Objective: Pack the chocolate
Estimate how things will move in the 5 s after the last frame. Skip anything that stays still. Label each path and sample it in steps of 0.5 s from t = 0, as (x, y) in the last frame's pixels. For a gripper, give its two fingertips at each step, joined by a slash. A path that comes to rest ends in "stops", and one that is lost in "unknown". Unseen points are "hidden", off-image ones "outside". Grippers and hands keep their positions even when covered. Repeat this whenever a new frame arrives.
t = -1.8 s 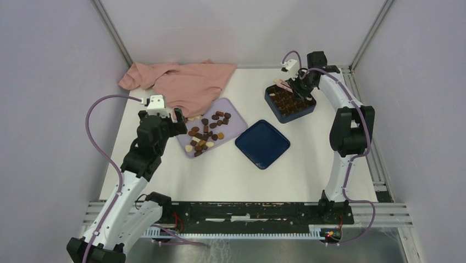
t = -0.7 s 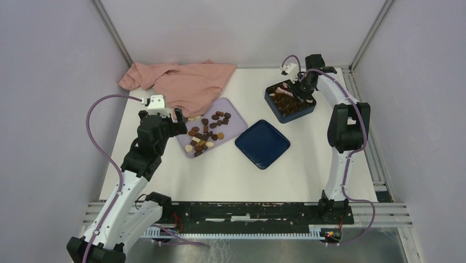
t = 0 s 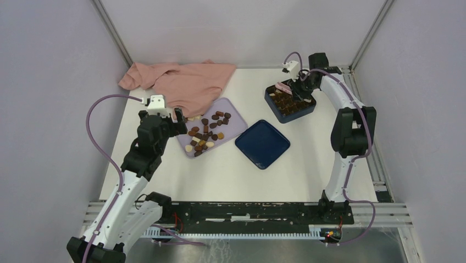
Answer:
pink-tipped tongs: (293, 92) (254, 108) (238, 129) (237, 134) (236, 135) (235, 137) (235, 136) (237, 127) (275, 104) (302, 90) (304, 92)
round caramel chocolate: (221, 135) (221, 135) (221, 135) (221, 135) (221, 135) (221, 135) (221, 134) (223, 123) (260, 96) (287, 80) (290, 83)
robot's right gripper: (293, 99)/(295, 96) (260, 115)/(261, 111) (244, 134)/(245, 129) (245, 138)/(246, 132) (243, 139)/(244, 132) (241, 140)/(241, 134) (241, 139)/(242, 135) (242, 132)/(242, 128) (284, 98)/(287, 95) (302, 97)/(305, 94) (304, 98)/(307, 95)

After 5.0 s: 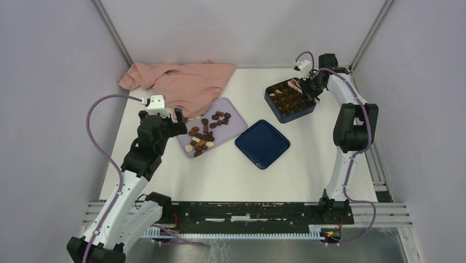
pink-tipped tongs: (304, 92) (302, 93) (302, 92) (295, 91) (262, 107) (236, 127) (230, 132) (230, 137) (226, 140) (225, 140) (219, 144)
robot's right gripper: (304, 98)/(307, 95) (303, 99)/(306, 96) (302, 99)/(307, 95) (297, 100)/(301, 96) (265, 116)/(266, 109) (241, 134)/(241, 127) (238, 132)/(238, 126) (238, 139)/(238, 133) (235, 142)/(234, 136) (234, 142)/(234, 136) (230, 146)/(230, 141)

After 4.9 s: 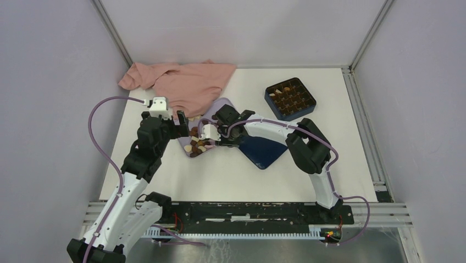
pink-tipped tongs: (219, 144) (220, 143) (224, 139) (231, 127) (267, 105) (298, 92) (305, 92) (305, 93) (305, 94) (304, 89) (271, 104)
brown chocolate: (202, 143) (203, 142) (208, 137) (215, 125) (250, 98) (285, 81) (293, 81) (295, 83) stops
robot's right gripper: (230, 146)/(230, 141) (230, 145)/(230, 141) (231, 141)/(231, 137) (233, 131)/(234, 127) (266, 108)/(267, 105) (302, 97)/(305, 94) (307, 99)/(310, 97) (308, 100)/(311, 98) (307, 101)/(312, 97) (306, 97)/(310, 95) (272, 102)/(274, 98)

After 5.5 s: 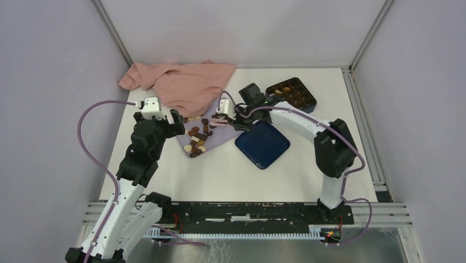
pink-tipped tongs: (229, 124) (225, 129) (227, 132) (226, 134) (224, 135) (223, 134) (223, 131) (235, 119) (268, 102) (290, 102) (292, 103)
small dark chocolate: (210, 134) (210, 134) (210, 134) (209, 134) (208, 133) (207, 132) (206, 129) (218, 116) (251, 95) (273, 93) (274, 95)
robot's right gripper: (236, 129)/(236, 124) (236, 134)/(236, 129) (236, 135)/(236, 130) (235, 137)/(235, 131) (233, 139)/(233, 132) (232, 138)/(233, 133) (231, 136)/(231, 132) (237, 127)/(237, 123) (279, 106)/(281, 102) (297, 108)/(300, 104) (299, 109)/(301, 105)

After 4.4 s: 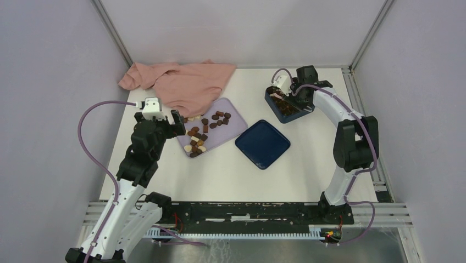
pink-tipped tongs: (290, 102) (291, 103) (293, 103) (290, 101) (277, 100) (255, 107) (238, 113) (229, 116) (231, 123) (246, 121) (246, 121)
robot's left gripper: (159, 118)/(182, 116) (159, 118)/(182, 116) (159, 118)/(182, 116) (159, 118)/(182, 116) (165, 117)/(187, 116) (206, 122)/(216, 113) (203, 113)/(221, 107) (164, 110)/(184, 104) (154, 115)/(175, 108) stops
robot's right gripper: (296, 107)/(298, 103) (299, 109)/(301, 105) (298, 109)/(301, 105) (297, 109)/(299, 104) (277, 103)/(279, 98) (250, 117)/(251, 114) (240, 118)/(241, 114) (232, 120)/(232, 114) (239, 127)/(239, 120) (257, 126)/(257, 119) (251, 126)/(252, 120)

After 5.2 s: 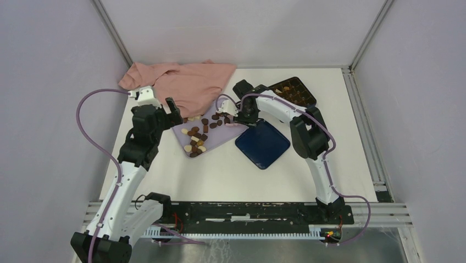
pink-tipped tongs: (243, 122) (240, 123) (240, 122) (242, 120) (250, 110) (278, 99) (303, 94) (312, 93) stops
dark square chocolate: (226, 121) (225, 121) (224, 121) (225, 118) (234, 107) (261, 93) (286, 85) (296, 84) stops
robot's left gripper: (156, 115)/(178, 109) (156, 115)/(178, 110) (157, 115)/(178, 110) (157, 115)/(179, 110) (157, 115)/(179, 110) (159, 115)/(180, 110) (229, 114)/(241, 110) (258, 108)/(269, 102) (263, 107)/(274, 101) (267, 105)/(275, 100) (269, 100)/(272, 99)
robot's right gripper: (250, 127)/(250, 120) (248, 126)/(248, 121) (248, 126)/(248, 122) (248, 124)/(248, 119) (256, 117)/(256, 112) (284, 102)/(286, 98) (307, 101)/(310, 97) (313, 100)/(316, 97) (314, 103)/(317, 100) stops

